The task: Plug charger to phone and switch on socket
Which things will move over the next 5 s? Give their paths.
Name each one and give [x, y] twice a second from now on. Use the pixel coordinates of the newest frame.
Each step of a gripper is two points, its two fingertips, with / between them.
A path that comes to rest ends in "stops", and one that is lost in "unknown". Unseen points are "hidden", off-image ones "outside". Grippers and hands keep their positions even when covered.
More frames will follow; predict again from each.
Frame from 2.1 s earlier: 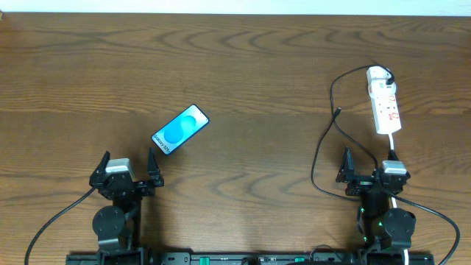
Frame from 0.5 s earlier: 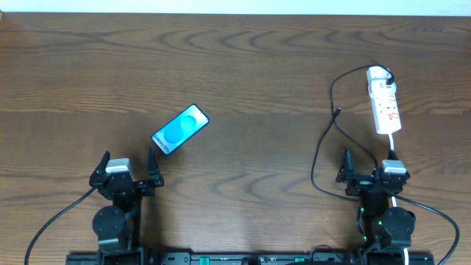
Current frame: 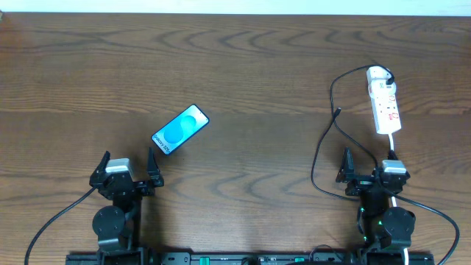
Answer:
robot's left gripper: [111, 150]/[151, 149] [111, 150]/[151, 149] [111, 150]/[151, 149] [111, 150]/[151, 149] [111, 150]/[151, 149] [111, 150]/[151, 149] [111, 150]/[151, 149] [111, 149]/[152, 149] [109, 138]/[152, 139] [130, 74]/[172, 85] [156, 87]/[187, 102]

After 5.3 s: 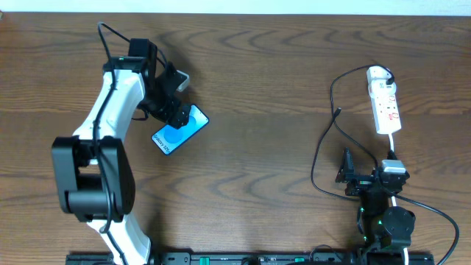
blue-screen Galaxy smartphone: [180, 130] [180, 130] [178, 130] [183, 128] [199, 128] [224, 124] [238, 118] [256, 107] [267, 102] stops
robot's left gripper: [163, 105]/[188, 121] [176, 120]/[197, 138] [176, 120]/[193, 135] [177, 121]/[197, 128] [189, 125]/[210, 126] [228, 129]/[239, 110] [235, 125]/[243, 102] [250, 110]/[256, 87] [264, 114]/[271, 90] stops
robot's right gripper: [347, 150]/[387, 152] [347, 150]/[387, 152] [347, 150]/[387, 152] [347, 150]/[387, 152] [347, 150]/[387, 152] [347, 150]/[387, 152] [347, 150]/[387, 152] [339, 151]/[377, 151] [321, 163]/[346, 153] [315, 126]/[344, 131] [260, 108]/[301, 114]

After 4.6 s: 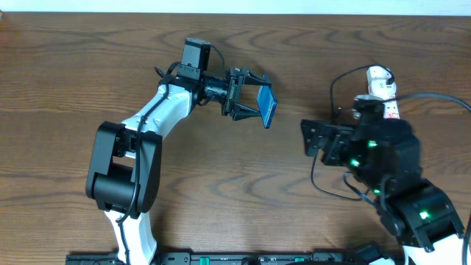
blue-screen Galaxy smartphone: [267, 101] [267, 101] [267, 101] [268, 100] [276, 91] [266, 97] [253, 106] [245, 113] [240, 109] [237, 107] [218, 116]
robot's left gripper: [264, 113]/[271, 89] [264, 113]/[271, 89] [264, 113]/[271, 89] [258, 109]/[266, 84] [204, 80]/[204, 55] [152, 135]/[178, 113] [205, 127]/[218, 102] [219, 120]/[228, 95] [230, 110]/[235, 100] [233, 101]/[233, 100] [212, 113]/[212, 112]
robot's right gripper: [305, 122]/[340, 127] [258, 104]/[295, 110] [268, 104]/[280, 108] [271, 108]/[271, 108] [277, 95]/[277, 95] [267, 108]/[267, 108] [265, 109]/[265, 109] [249, 117]/[249, 117] [246, 115]/[246, 115] [247, 113]/[246, 115] [243, 114]/[245, 130]

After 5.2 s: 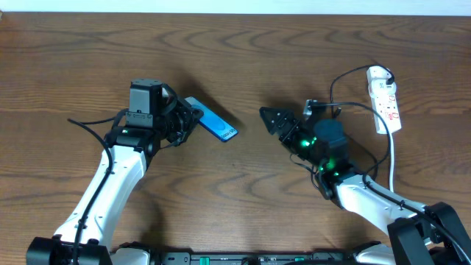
blue-screen Galaxy smartphone: [210, 119] [211, 117] [211, 115] [212, 114] [212, 114] [209, 114] [200, 115] [192, 115] [187, 116] [193, 106] [200, 94]
black charger cable: [341, 134] [341, 134] [341, 134] [341, 134] [337, 135] [333, 137] [331, 140] [329, 143] [328, 144] [329, 139] [331, 131]
robot's left gripper: [203, 113]/[204, 112] [205, 107]/[206, 106] [205, 107]/[206, 106] [206, 107]/[206, 106] [206, 107]/[206, 106] [205, 107]/[206, 106] [193, 103]/[193, 102] [179, 104]/[180, 103] [180, 109]/[180, 108] [180, 109]/[180, 108] [188, 91]/[188, 90]
robot's right gripper: [261, 110]/[274, 124] [323, 106]/[356, 123] [322, 110]/[344, 124] [319, 121]/[328, 129] [318, 104]/[318, 104] [278, 142]/[286, 140] [268, 130]/[287, 127] [258, 143]/[271, 139] [268, 141]/[273, 140] [270, 141]/[270, 141] [288, 104]/[288, 104]

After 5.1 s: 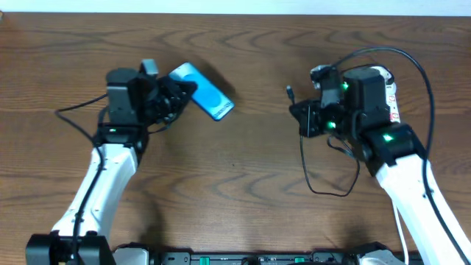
blue-screen Galaxy smartphone: [202, 91] [208, 88] [215, 84] [220, 82] stops
black charger cable: [331, 130] [329, 133] [326, 137] [325, 139] [320, 140] stops
robot's left gripper: [200, 85]/[200, 84] [211, 75]/[211, 75] [218, 75]/[218, 74] stops
robot's right gripper: [290, 110]/[290, 110] [253, 138]/[253, 138] [248, 131]/[248, 131] [268, 141]/[268, 141] [248, 136]/[248, 136] stops

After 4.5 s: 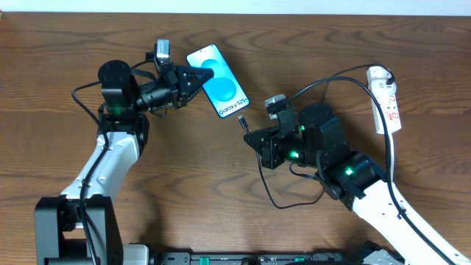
blue-screen Galaxy smartphone: [218, 81] [220, 82] [222, 83] [222, 83] [223, 83] [227, 85] [228, 88] [227, 87] [236, 88] [280, 95] [277, 117]
black charger cable: [318, 141] [318, 141] [318, 141] [318, 140] [318, 139] [318, 141] [317, 142] [316, 142] [318, 142] [336, 147] [337, 156]
robot's left gripper: [213, 76]/[213, 76] [216, 78]/[216, 77] [217, 78]/[217, 78] [217, 78]/[217, 78] [217, 78]/[217, 78] [224, 83]/[224, 82] [225, 83]/[225, 83] [223, 83]/[223, 82] [228, 85]/[228, 85] [271, 93]/[272, 92] [279, 123]/[280, 123]
robot's right gripper: [245, 137]/[245, 137] [245, 136]/[245, 136] [245, 137]/[245, 137] [245, 136]/[245, 136] [246, 132]/[246, 132] [242, 130]/[247, 127] [236, 144]/[241, 140] [240, 129]/[240, 129] [235, 131]/[245, 124] [315, 127]/[358, 116] [340, 124]/[384, 125]

